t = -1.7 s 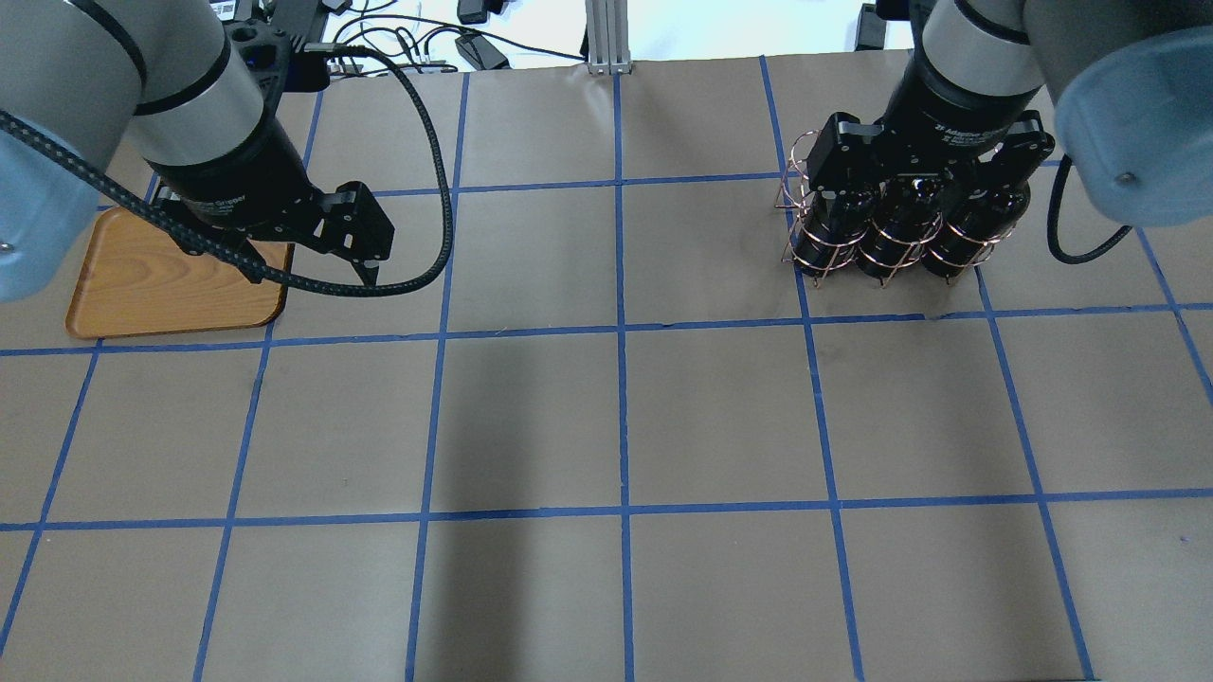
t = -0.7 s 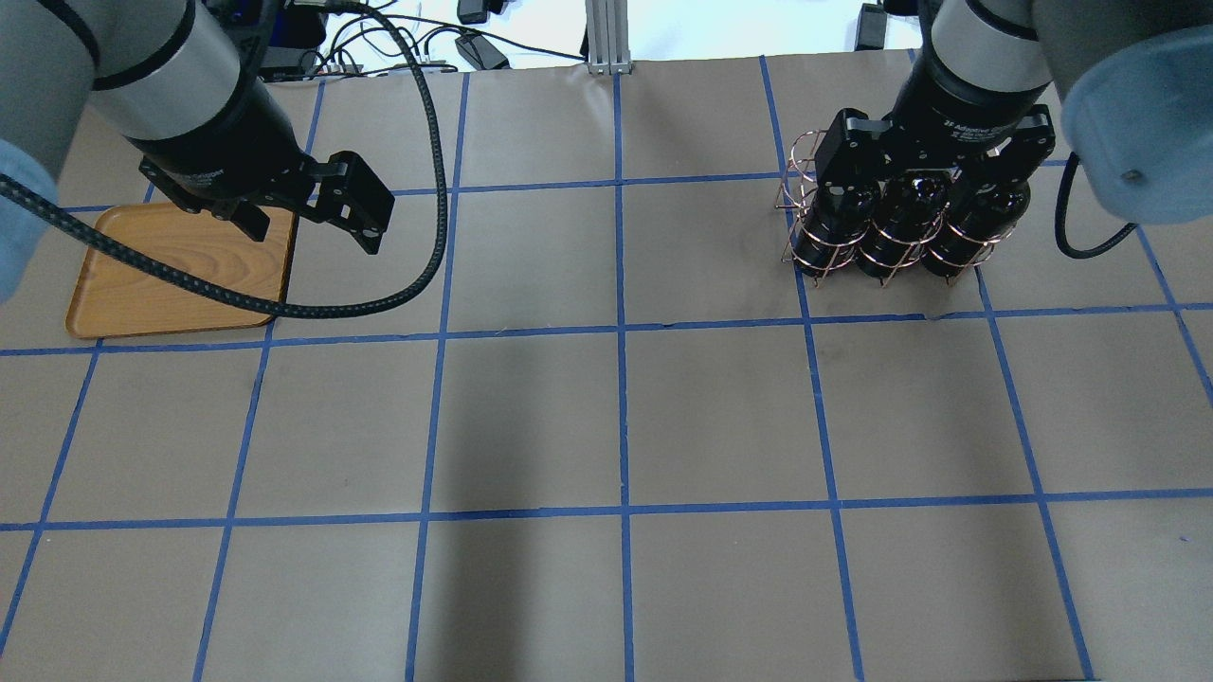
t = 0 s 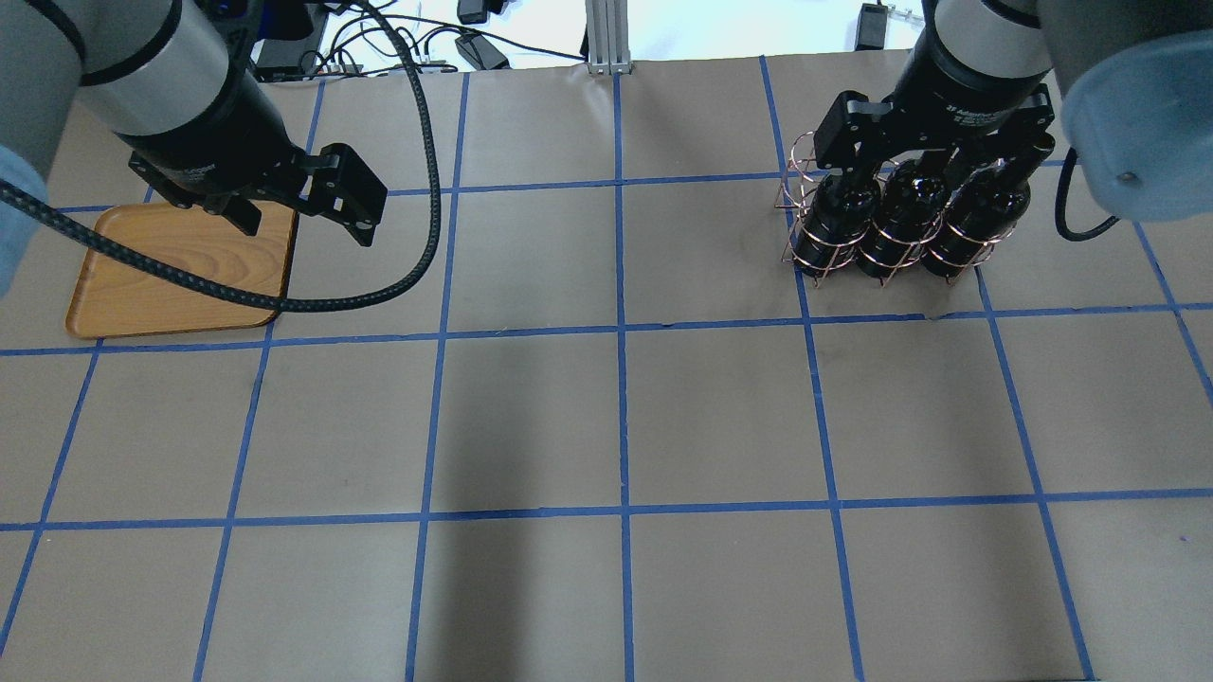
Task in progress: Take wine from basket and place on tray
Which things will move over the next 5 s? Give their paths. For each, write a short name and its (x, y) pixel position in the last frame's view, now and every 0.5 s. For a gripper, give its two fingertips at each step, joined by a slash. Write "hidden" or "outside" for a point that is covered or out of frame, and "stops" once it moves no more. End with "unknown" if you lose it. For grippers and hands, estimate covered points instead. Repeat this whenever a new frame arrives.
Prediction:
robot's left gripper: (259, 226)/(365, 235) (255, 206)/(361, 214) (236, 180)/(346, 188) (223, 183)/(336, 191) (219, 181)/(332, 189) (195, 184)/(311, 188) (181, 167)/(296, 164) (187, 157)/(301, 153) (211, 181)/(320, 175) stops
robot's right gripper: (835, 187)/(936, 186) (839, 171)/(937, 174) (897, 139)/(988, 135) (912, 142)/(995, 126) (910, 140)/(987, 124) (908, 141)/(977, 133) (902, 145)/(969, 140) (907, 149)/(957, 147) (913, 155)/(965, 154) (911, 159)/(963, 160) (908, 160)/(956, 162)

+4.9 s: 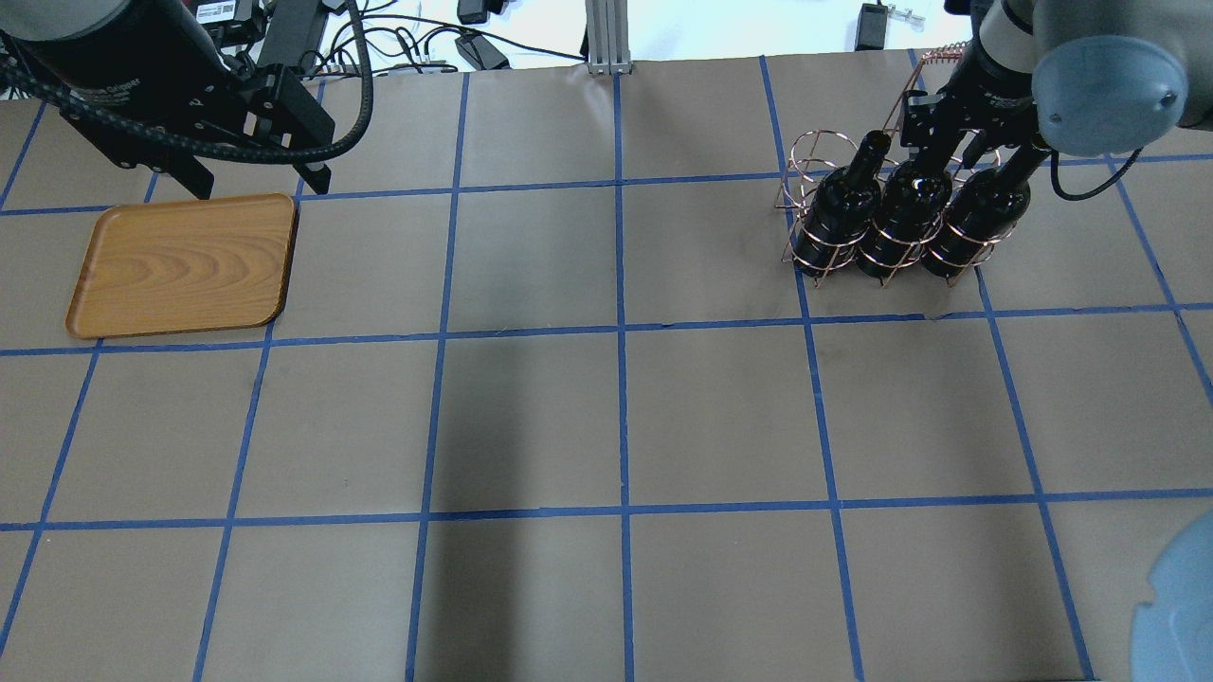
dark wine bottle: (910, 208) (910, 208) (910, 208) (913, 202) (918, 194) (923, 186) (918, 191) (907, 201) (896, 211) (792, 235) (660, 267)
robot's left gripper: (213, 190)/(322, 184) (211, 195)/(320, 190) (220, 208)/(327, 204) stops
robot's right gripper: (908, 160)/(957, 162) (917, 152)/(947, 153) (917, 149)/(949, 150) (918, 153)/(946, 154) (927, 136)/(955, 136) (934, 115)/(965, 116) (945, 115)/(977, 114) (958, 108)/(991, 107) (925, 122)/(960, 121) (801, 156)/(835, 158) (666, 195)/(697, 200)

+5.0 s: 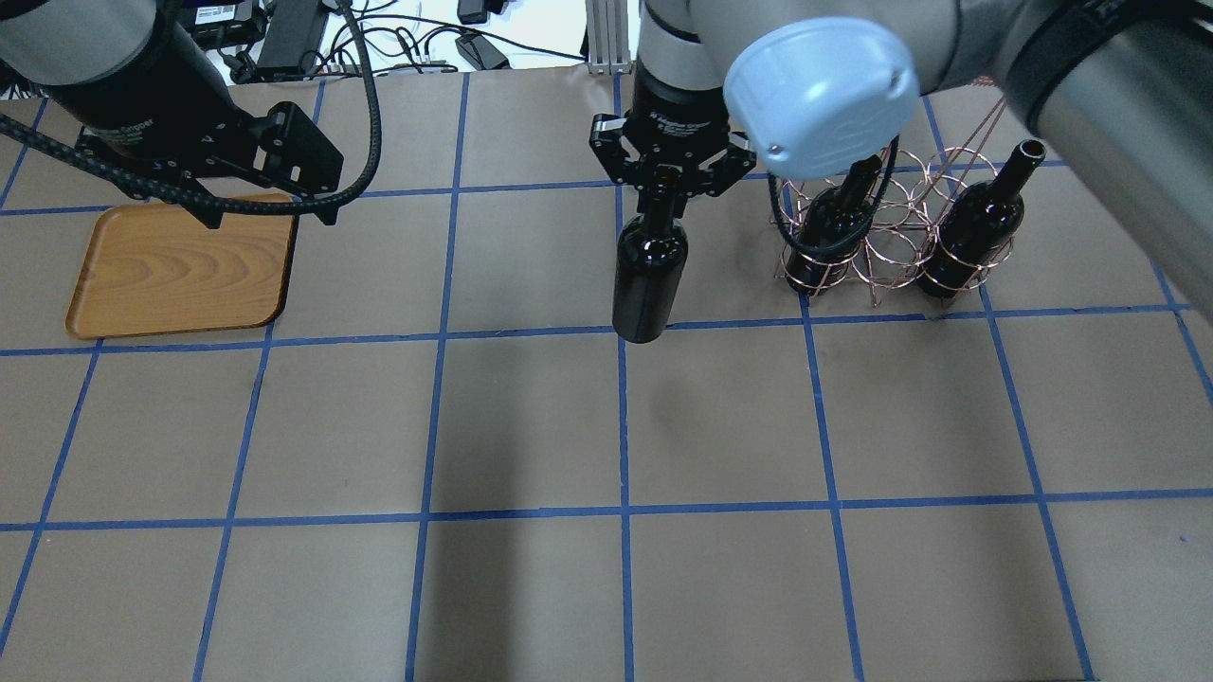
dark wine bottle: (650, 269) (602, 312) (554, 355) (530, 380) stops
robot's left gripper: (223, 217)/(330, 213) (220, 215)/(326, 211) (218, 210)/(325, 206) (217, 210)/(324, 206) (214, 214)/(322, 209) (212, 216)/(322, 208) (259, 237)/(366, 218) (353, 287)/(456, 270) (409, 310)/(505, 291) (447, 320)/(538, 300) (467, 335)/(552, 313)
robot's right gripper: (657, 199)/(688, 204) (570, 245)/(600, 251) (522, 294)/(551, 301) (515, 323)/(543, 330) (503, 296)/(573, 311) (554, 228)/(640, 243) (682, 147)/(773, 150) (729, 127)/(822, 129) (745, 135)/(840, 136) (735, 173)/(827, 166) (789, 186)/(884, 176)

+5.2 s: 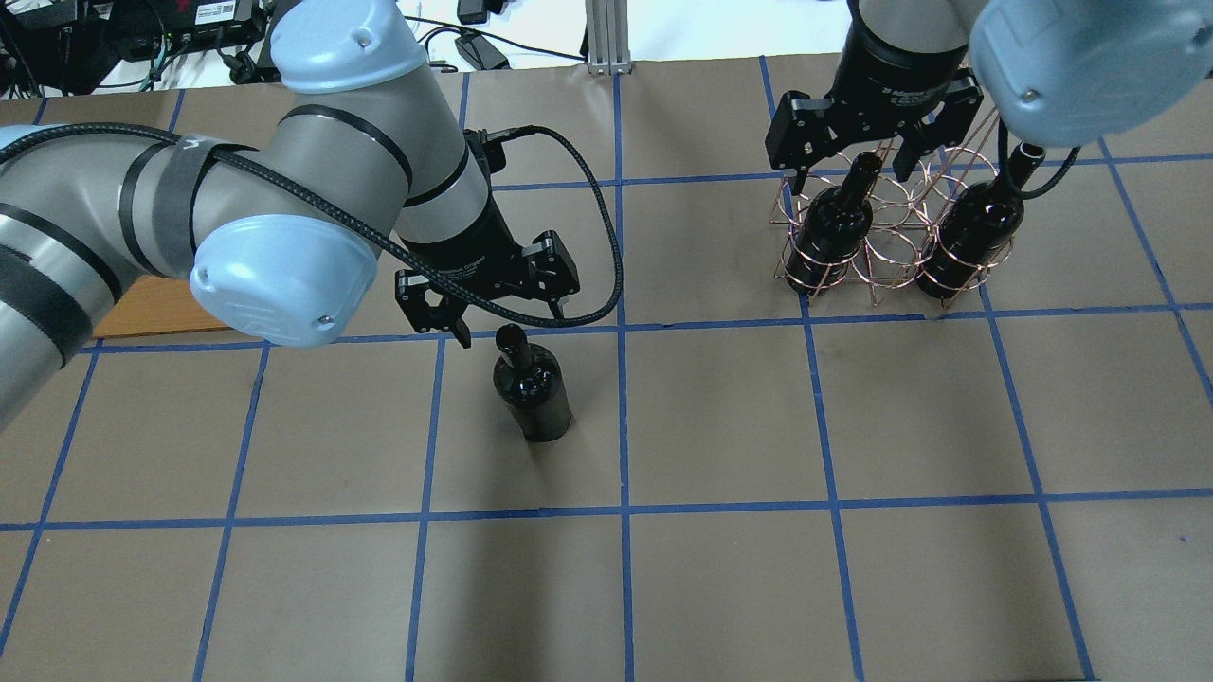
dark wine bottle: (533, 385) (533, 385) (533, 385) (533, 385) (533, 385) (533, 385) (533, 385) (534, 385) (534, 386) (520, 343) (415, 269)
robot's left gripper: (476, 341)/(560, 317) (486, 355)/(566, 334) (477, 348)/(558, 329) (482, 342)/(557, 324) (483, 343)/(555, 327) (483, 347)/(554, 329) (487, 351)/(552, 334) (494, 352)/(546, 339) (508, 359)/(537, 352) (498, 326)/(528, 320) (406, 235)/(437, 229)

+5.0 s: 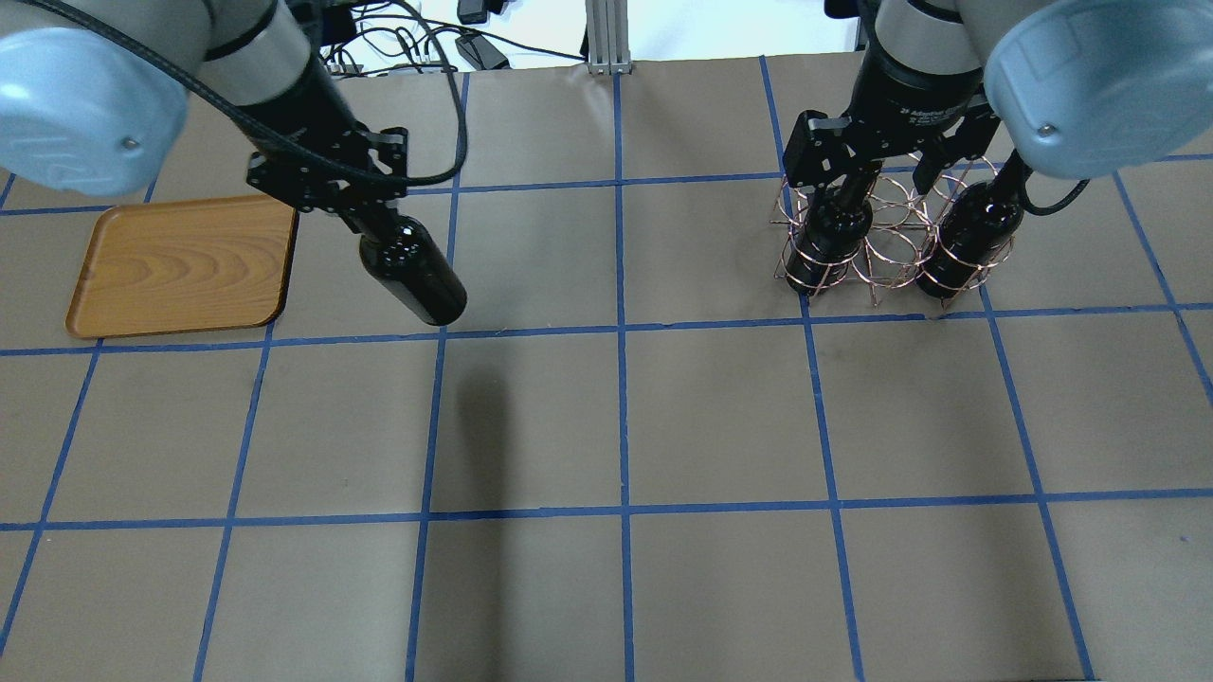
dark wine bottle: (407, 263) (276, 250) (171, 238) (142, 237) (145, 241) (153, 245) stops
robot's left gripper: (393, 231)/(424, 225) (210, 193)/(241, 188) (104, 192)/(134, 188) (68, 193)/(96, 190) (72, 199)/(99, 196) (83, 203)/(109, 199) (62, 206)/(125, 199) (14, 176)/(96, 169) (45, 124)/(143, 118) (226, 145)/(332, 138) (284, 174)/(391, 165)

